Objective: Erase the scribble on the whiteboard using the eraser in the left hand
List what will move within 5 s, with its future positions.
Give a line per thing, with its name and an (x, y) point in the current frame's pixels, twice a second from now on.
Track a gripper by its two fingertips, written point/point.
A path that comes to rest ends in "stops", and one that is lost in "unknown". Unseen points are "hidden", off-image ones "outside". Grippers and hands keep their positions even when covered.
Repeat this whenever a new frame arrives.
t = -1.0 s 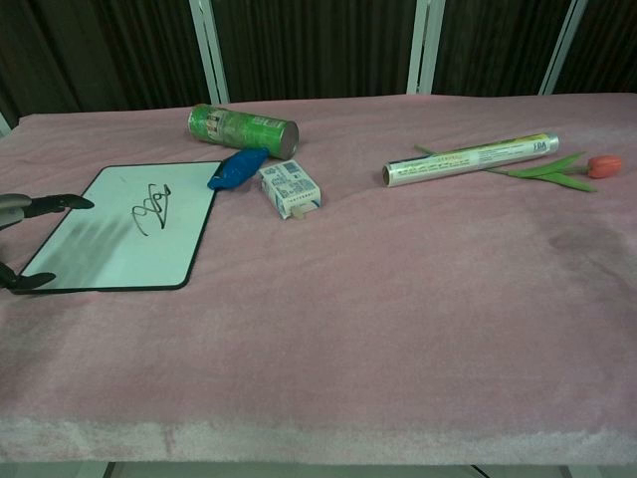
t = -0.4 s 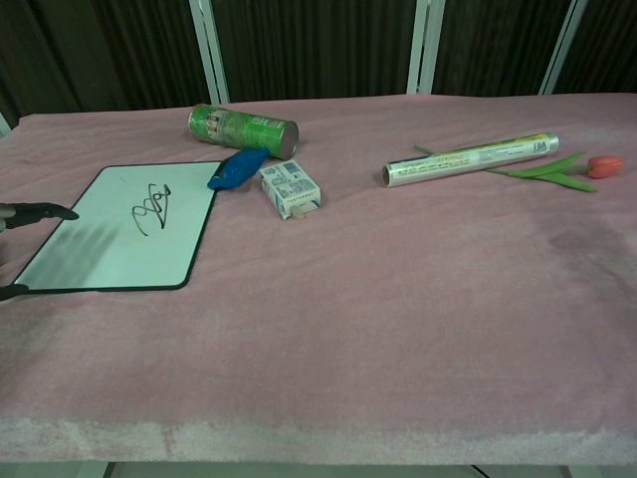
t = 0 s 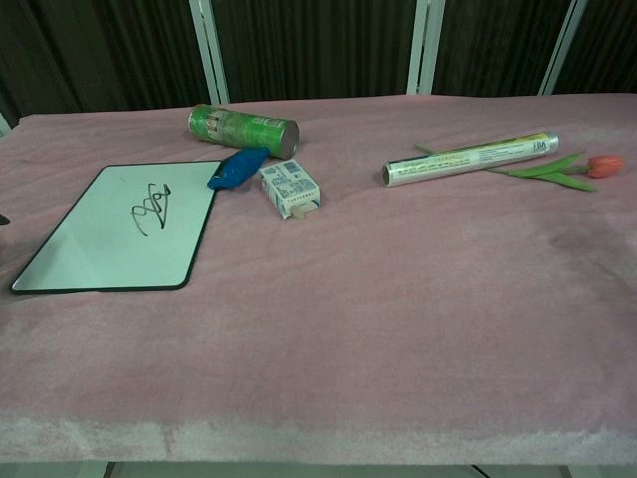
black whiteboard eraser: hidden hidden hidden (2, 276) (3, 266) (9, 239) (26, 191) (108, 191) (148, 195) (142, 203) (129, 194)
left robot gripper: (10, 221)/(0, 293) outside outside (16, 222)/(0, 279) outside outside (37, 167)/(15, 197) (121, 180)/(107, 205) (162, 184)/(153, 208) (155, 192)/(152, 217) (142, 182)/(141, 203)

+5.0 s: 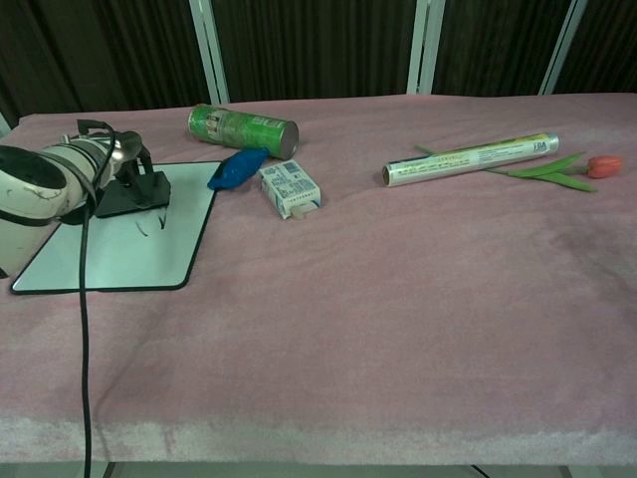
black whiteboard eraser: (129, 194) (126, 188) (155, 184) (164, 194) (151, 213) (139, 219) (85, 199) (18, 184) hidden (0, 258) (1, 257)
left robot gripper: (142, 182)/(141, 203) (137, 176)/(137, 197) (166, 174)/(171, 195) (176, 184)/(180, 206) (165, 202)/(162, 227) (157, 207)/(148, 234) (95, 186)/(82, 214) (14, 171)/(0, 199) outside outside outside

